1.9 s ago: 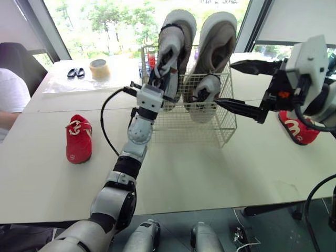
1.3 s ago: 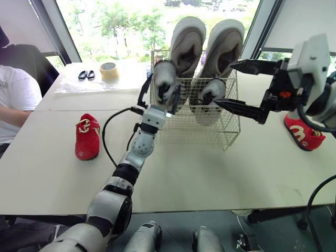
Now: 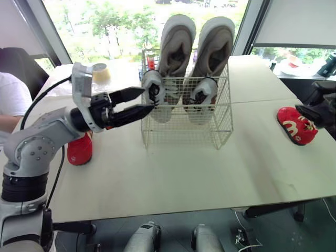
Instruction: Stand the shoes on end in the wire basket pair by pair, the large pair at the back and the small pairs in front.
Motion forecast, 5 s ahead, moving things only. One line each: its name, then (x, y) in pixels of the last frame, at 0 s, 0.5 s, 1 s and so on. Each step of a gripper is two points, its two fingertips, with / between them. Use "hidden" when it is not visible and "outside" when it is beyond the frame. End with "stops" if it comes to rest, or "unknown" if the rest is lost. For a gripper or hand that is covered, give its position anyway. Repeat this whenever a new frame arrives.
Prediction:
small red shoe: (297, 125) (294, 124) (292, 123) (261, 117) (222, 109) (184, 101) (179, 85) (176, 72) (179, 71) (182, 70) (202, 95)
left gripper: (145, 90)/(155, 107) (158, 105)/(166, 124) (170, 120)/(176, 141) (166, 111)/(172, 130) (157, 97)/(164, 112) (149, 83)/(156, 94) (149, 79)/(155, 85) (149, 78)/(154, 80) (151, 85)/(159, 90) (153, 93)/(163, 100) (146, 98)/(153, 108)
right gripper: (312, 84)/(295, 107) (304, 103)/(293, 118) (296, 123)/(292, 129) (269, 118)/(267, 124) (238, 107)/(237, 116) (206, 97)/(207, 108) (226, 88)/(222, 99) (239, 80)/(230, 90) (222, 72)/(214, 79) (204, 64)/(199, 67) (213, 81)/(210, 91)

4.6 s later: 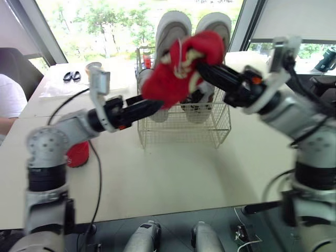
small red shoe: (183, 69) (207, 101) (207, 100) (208, 111) (209, 116) (210, 116) (211, 116) (212, 116) (209, 116) (212, 115) (213, 115)
small red shoe: (77, 143) (77, 143) (77, 143) (77, 143) (77, 143) (77, 142) (78, 141) (80, 140) (117, 66) (145, 66) (158, 86)
left gripper: (154, 94)/(164, 102) (144, 99)/(150, 109) (144, 99)/(150, 109) (143, 99)/(150, 110) (114, 94)/(118, 100) (79, 114)/(81, 118) (72, 132)/(73, 135) (77, 134)/(78, 138) (107, 60)/(111, 63) (132, 62)/(137, 65) (144, 85)/(151, 88)
right gripper: (201, 62)/(195, 65) (216, 86)/(214, 97) (218, 88)/(215, 100) (227, 102)/(218, 122) (226, 80)/(215, 114) (210, 70)/(206, 111) (201, 75)/(200, 115) (201, 75)/(199, 115) (203, 71)/(200, 111) (206, 71)/(203, 109) (206, 71)/(203, 109)

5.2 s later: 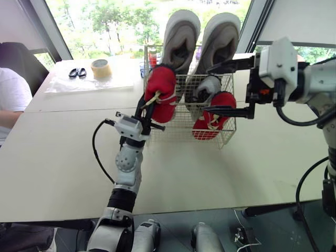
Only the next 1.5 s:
small red shoe: (161, 94) (158, 107) (156, 117) (156, 117)
left gripper: (148, 93)/(155, 97) (134, 108)/(150, 116) (121, 115)/(142, 129) (112, 100)/(125, 116)
right gripper: (206, 71)/(203, 109) (206, 73)/(202, 110) (209, 75)/(204, 112) (218, 81)/(212, 115)

